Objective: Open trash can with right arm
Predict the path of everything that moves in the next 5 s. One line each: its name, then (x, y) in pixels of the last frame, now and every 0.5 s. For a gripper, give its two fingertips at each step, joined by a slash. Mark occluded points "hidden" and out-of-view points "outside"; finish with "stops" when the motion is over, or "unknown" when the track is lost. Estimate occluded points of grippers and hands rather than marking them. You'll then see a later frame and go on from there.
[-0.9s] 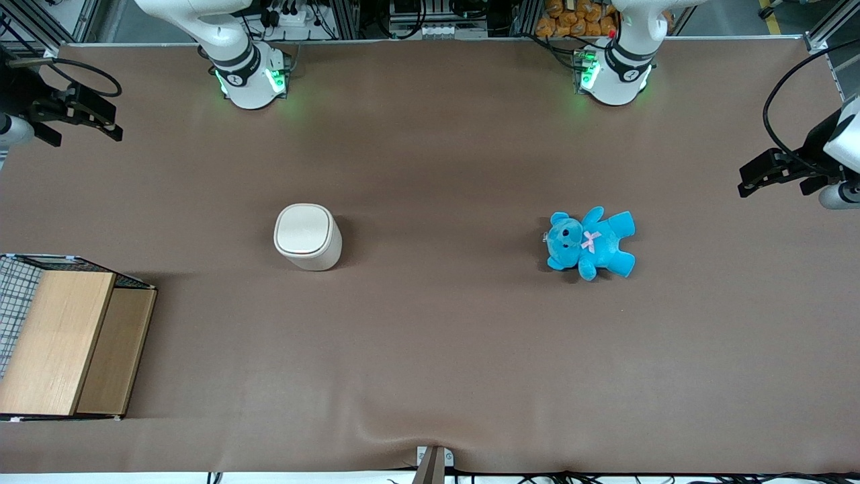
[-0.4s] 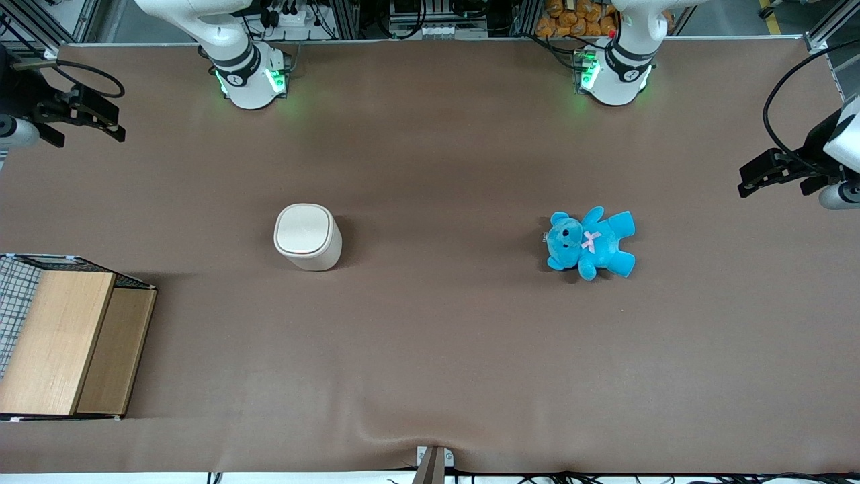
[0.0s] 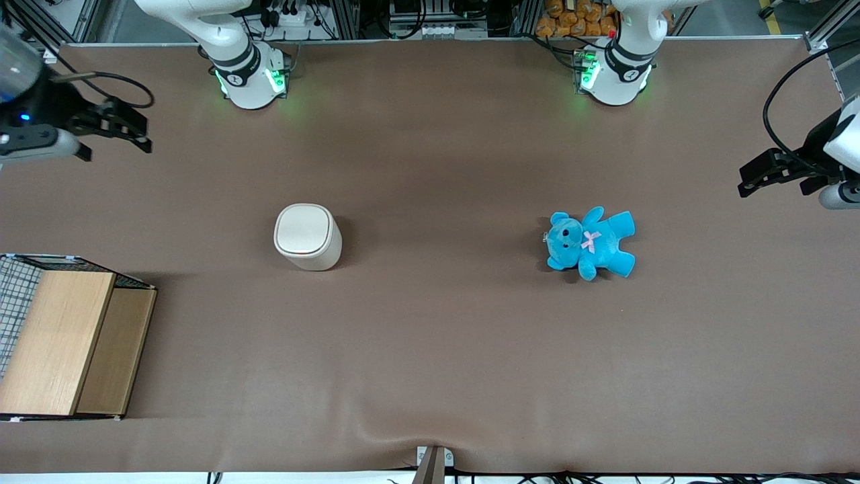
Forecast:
gripper: (95, 157)/(151, 149) (155, 152)/(209, 146) (237, 171)/(267, 167) (271, 191)/(277, 191) (281, 211)/(281, 211) (283, 217)/(283, 217) (285, 222)/(285, 223) (284, 225)/(285, 226) (276, 221)/(284, 222) (219, 184)/(263, 188) (129, 170)/(182, 174)

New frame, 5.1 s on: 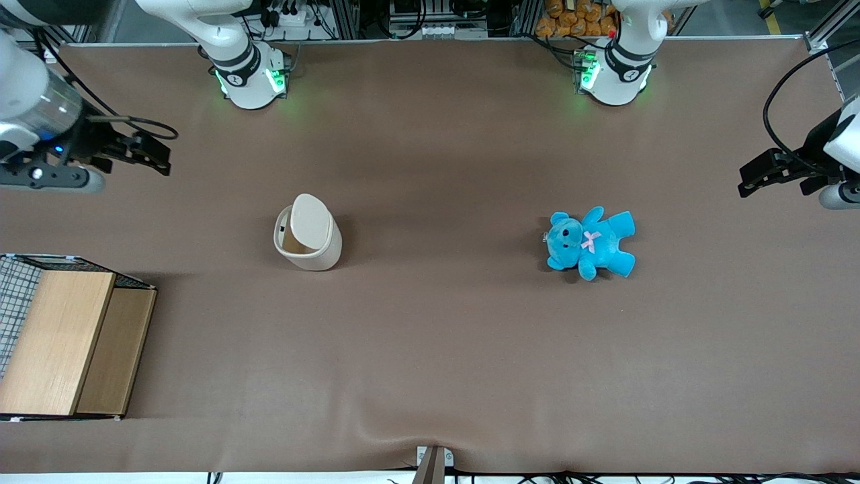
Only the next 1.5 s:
gripper: (114, 168)/(167, 170) (73, 164)/(129, 162) (62, 159)/(118, 155) (37, 140)/(94, 135)

